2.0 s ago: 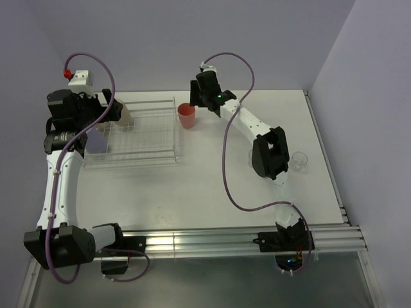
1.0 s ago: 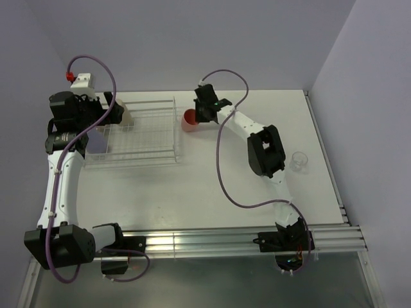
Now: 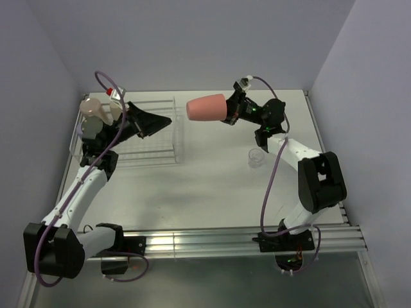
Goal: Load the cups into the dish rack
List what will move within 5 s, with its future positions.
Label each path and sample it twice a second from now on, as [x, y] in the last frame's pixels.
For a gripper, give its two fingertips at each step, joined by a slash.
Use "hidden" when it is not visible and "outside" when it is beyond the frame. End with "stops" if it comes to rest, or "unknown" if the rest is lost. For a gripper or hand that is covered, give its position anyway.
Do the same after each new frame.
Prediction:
coral pink cup: [207, 108] [200, 117] [196, 122] [195, 121] [190, 123] [149, 114] [133, 114] [139, 113] stops
robot's left gripper: [169, 121]/[171, 118] [177, 123]/[178, 122] [182, 125]/[183, 125] [184, 125]/[185, 126] [181, 126]/[183, 127] [137, 122]/[147, 120] [120, 110]/[134, 110] [130, 110]/[144, 111] [131, 110]/[145, 111] stops
robot's right gripper: [207, 111]/[206, 112] [200, 118]/[199, 119] [195, 124]/[195, 124] [194, 123]/[194, 123] [194, 119]/[192, 128] [221, 106]/[222, 114] [223, 111]/[227, 117] stops

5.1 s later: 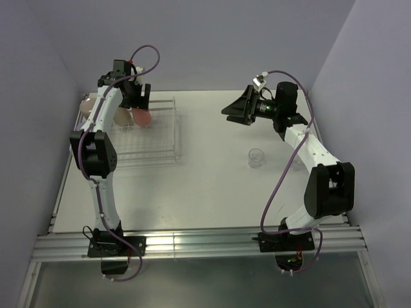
clear glass: [256, 158] [256, 158] [256, 158] [256, 158] [254, 156] [245, 151] [221, 106] [211, 109] [205, 114] [203, 111] [200, 112]
robot's left gripper: [130, 108]/[148, 110] [128, 102]/[149, 105] [108, 72]/[135, 80] [146, 117]/[163, 126] [147, 116]/[165, 125] [152, 123]/[167, 131] [168, 122]/[174, 126] [178, 109]/[178, 102] [188, 112]/[190, 103] [194, 113]/[195, 105] [195, 112]/[196, 107]
robot's right gripper: [222, 111]/[227, 118] [222, 111]/[227, 117] [245, 124]/[257, 116] [254, 166]/[258, 160] [251, 164]/[256, 158] [250, 163]/[250, 163] [224, 104]/[224, 104] [214, 109]/[214, 109] [209, 113]/[209, 113] [205, 110]/[205, 110] [204, 111]/[204, 112]

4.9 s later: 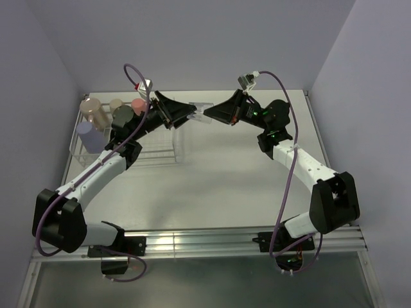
clear glass: [200, 112] [199, 113] [149, 122] [110, 133] [109, 127] [113, 129] [116, 130] [116, 130] [116, 130] hidden hidden
robot's left gripper: [195, 112]/[196, 106] [193, 113]/[194, 107] [138, 120]/[147, 117] [102, 132]/[114, 130] [103, 121]/[115, 120] [107, 125]/[118, 124] [108, 127]/[120, 126] [107, 125]/[126, 123] [127, 88]/[149, 98] [157, 113]/[175, 124] [159, 116]/[177, 127]
robot's right gripper: [204, 111]/[204, 111] [203, 112]/[202, 117] [215, 112]/[220, 114] [219, 121]/[228, 119] [220, 123]/[229, 121] [221, 122]/[230, 120] [221, 122]/[230, 120] [222, 121]/[232, 118] [254, 132]/[270, 126] [292, 171]/[307, 163] [289, 167]/[299, 161]

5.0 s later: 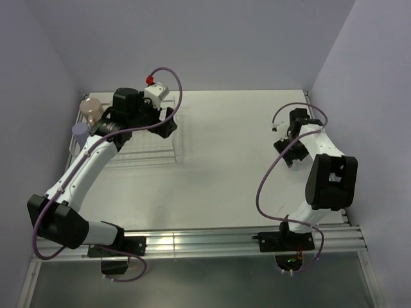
clear glass: [299, 161] [296, 162] [250, 114] [221, 105] [201, 108] [195, 113] [193, 115] [168, 118] [139, 121] [130, 124] [131, 126]
robot's left gripper: [159, 115]/[177, 126] [159, 124]/[176, 134] [162, 121]/[171, 118] [182, 116]/[182, 106] [190, 113]/[186, 106] [192, 114]/[189, 109] [191, 114]/[190, 110] [161, 120]/[162, 116] [123, 113]/[135, 113] [124, 120]/[135, 121] [125, 123]/[137, 123]
robot's right gripper: [289, 167]/[300, 160] [291, 166]/[291, 166] [252, 107]/[252, 107] [209, 106]/[210, 106] [201, 113]/[201, 113] [197, 118]/[197, 118] [195, 121]/[196, 119] [202, 127]/[209, 119] [223, 126]/[236, 119] stops

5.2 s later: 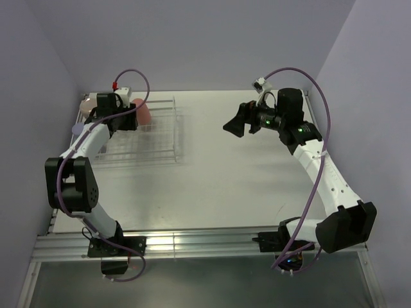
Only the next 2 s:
robot's left gripper: [126, 123]/[137, 124] [128, 126]/[139, 127] [124, 126]/[144, 128] [134, 85]/[158, 93] [129, 102]/[153, 106]
robot's right gripper: [224, 126]/[238, 119] [223, 127]/[237, 120] [223, 127]/[236, 121] [240, 117]/[258, 113] [268, 117]/[290, 118]

